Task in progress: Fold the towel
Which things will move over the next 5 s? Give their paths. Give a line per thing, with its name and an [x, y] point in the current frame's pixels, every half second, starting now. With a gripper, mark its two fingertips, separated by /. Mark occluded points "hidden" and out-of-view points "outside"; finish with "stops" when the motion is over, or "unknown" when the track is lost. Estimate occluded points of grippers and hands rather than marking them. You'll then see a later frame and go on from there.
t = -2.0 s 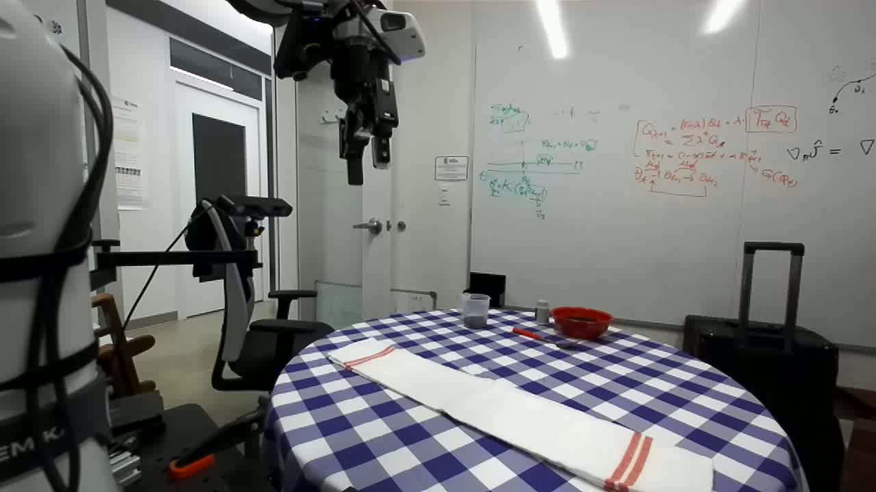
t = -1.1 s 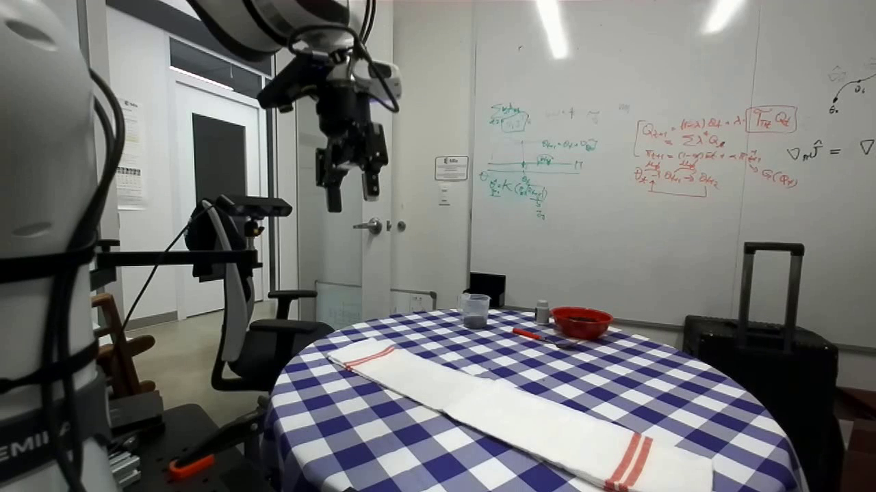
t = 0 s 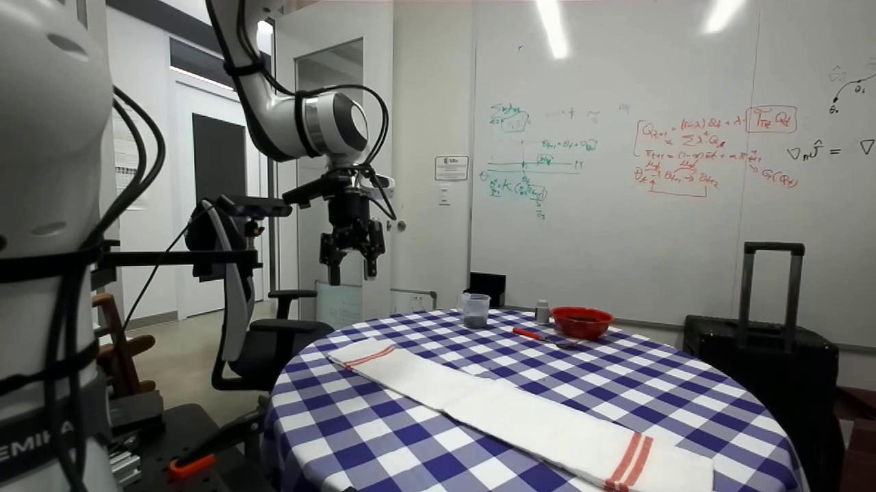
white towel with red stripes: [504, 410] [504, 410] [504, 410] [504, 410] [504, 410] [501, 408] [486, 395] [470, 383] [460, 371] [443, 353] [415, 324]
gripper: [371, 280]/[338, 285] [377, 295]/[348, 299] [383, 310]/[359, 313] [389, 333]/[365, 336] [386, 341]/[365, 343] [387, 344]/[372, 346] [378, 345]/[375, 345] [366, 305]/[362, 305] [377, 259]/[373, 260] [373, 230]/[368, 232] [356, 191]/[351, 194]

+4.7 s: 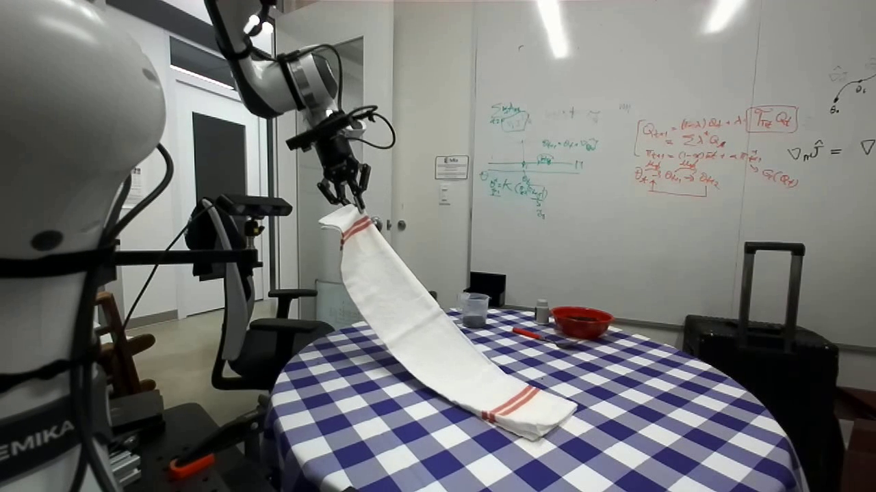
white towel with red stripes: [428, 343] [403, 307] [419, 293] [438, 280] [455, 274] [467, 289] [478, 305] [480, 328] [467, 346] [455, 350] [453, 350]
gripper: [364, 213]/[359, 215] [357, 172]/[352, 175] [416, 138]/[412, 143] [457, 124]/[453, 131] [478, 96]/[474, 104] [488, 107]/[485, 115] [483, 176]/[480, 182] [476, 209]/[473, 214] [450, 260]/[445, 264] [418, 281]/[412, 285] [429, 278]/[424, 281]

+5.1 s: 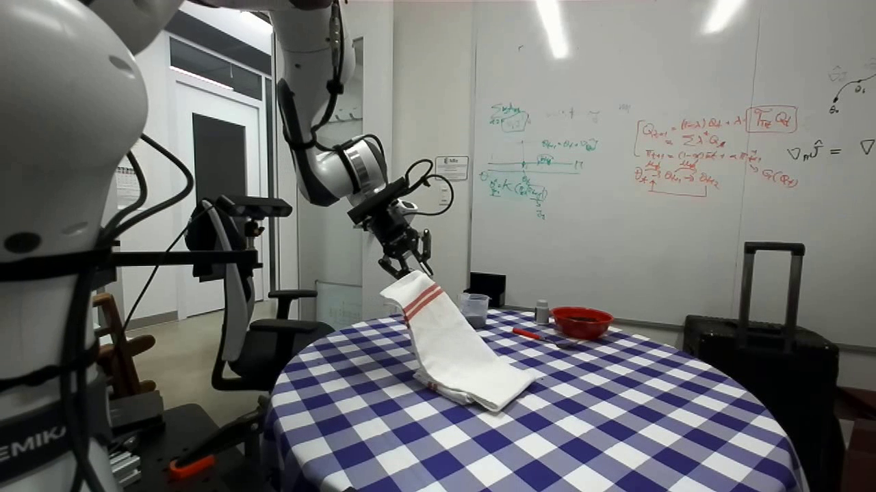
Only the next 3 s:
white towel with red stripes: [454, 350] [457, 355] [461, 360] [465, 364] [469, 368] [474, 374] [477, 379]
gripper: [432, 278]/[427, 281] [441, 284]/[436, 288] [464, 293]/[459, 297] [476, 293]/[471, 297] [482, 309]/[477, 314] [492, 319]/[483, 327] [487, 324]/[459, 350]

